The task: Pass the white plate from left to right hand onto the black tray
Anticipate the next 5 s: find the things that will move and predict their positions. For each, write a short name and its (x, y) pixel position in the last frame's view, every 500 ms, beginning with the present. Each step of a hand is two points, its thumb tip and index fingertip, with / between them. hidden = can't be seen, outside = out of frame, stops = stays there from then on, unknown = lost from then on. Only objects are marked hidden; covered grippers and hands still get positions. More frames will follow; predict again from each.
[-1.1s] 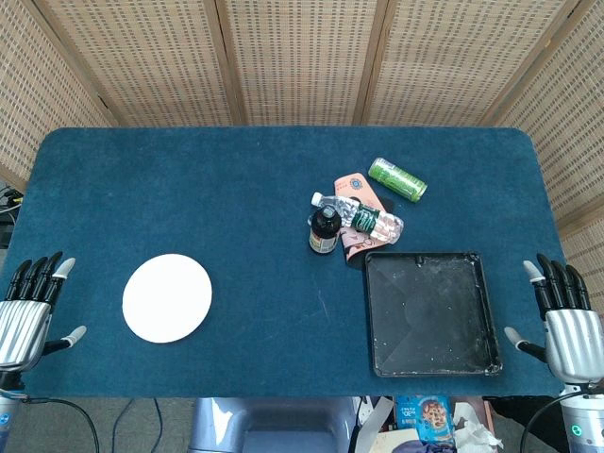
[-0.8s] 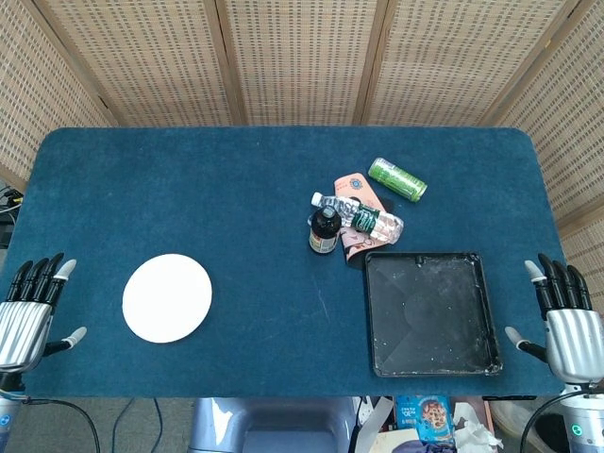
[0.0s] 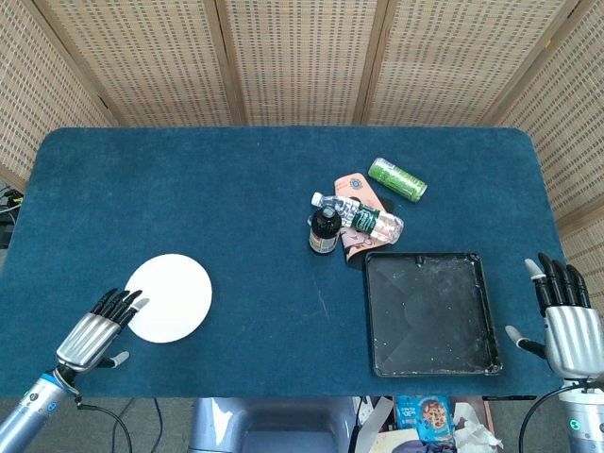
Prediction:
white plate: (167, 298) (167, 298) (168, 297) (169, 293) (167, 281) (158, 265) (228, 283) (297, 310) (317, 314) (313, 308) (313, 308)
left robot hand: (127, 354)/(147, 300) (138, 349)/(159, 300) (147, 343)/(168, 299) (152, 334)/(169, 301) (147, 311)/(153, 298) (136, 271)/(139, 265) (202, 288)/(208, 283) (276, 307)/(283, 304) (271, 317)/(293, 297) (228, 323)/(270, 276) (174, 294)/(200, 238)
right robot hand: (508, 327)/(527, 260) (508, 327)/(528, 260) (509, 327)/(528, 260) (508, 327)/(528, 260) (507, 327)/(527, 260) (505, 327)/(524, 260) (506, 325)/(525, 258) (512, 321)/(531, 254) (510, 321)/(527, 255) (501, 324)/(514, 258) (470, 333)/(461, 270)

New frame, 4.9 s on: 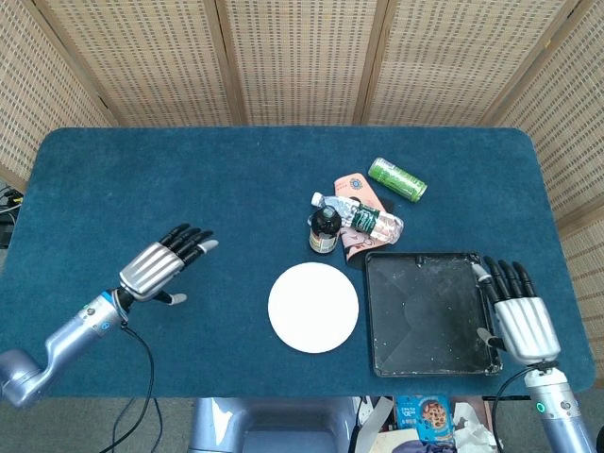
white plate: (313, 308) (313, 308) (313, 308) (313, 308) (313, 308) (309, 302) (301, 291) (306, 291) (346, 289) (415, 278) (429, 292)
left robot hand: (185, 297)/(217, 243) (101, 274)/(91, 206) (77, 274)/(58, 205) (78, 275)/(61, 207) (80, 275)/(63, 207) (81, 275)/(65, 207) (81, 276)/(66, 208) (83, 277)/(68, 209) (87, 280)/(74, 212) (91, 282)/(80, 215) (93, 284)/(84, 217)
right robot hand: (478, 330)/(474, 265) (416, 350)/(377, 301) (339, 349)/(313, 331) (316, 347)/(295, 334) (306, 342)/(291, 333) (300, 331)/(289, 324) (299, 316)/(290, 310) (309, 314)/(302, 307) (356, 301)/(348, 294) (434, 290)/(425, 284) (454, 305)/(444, 293)

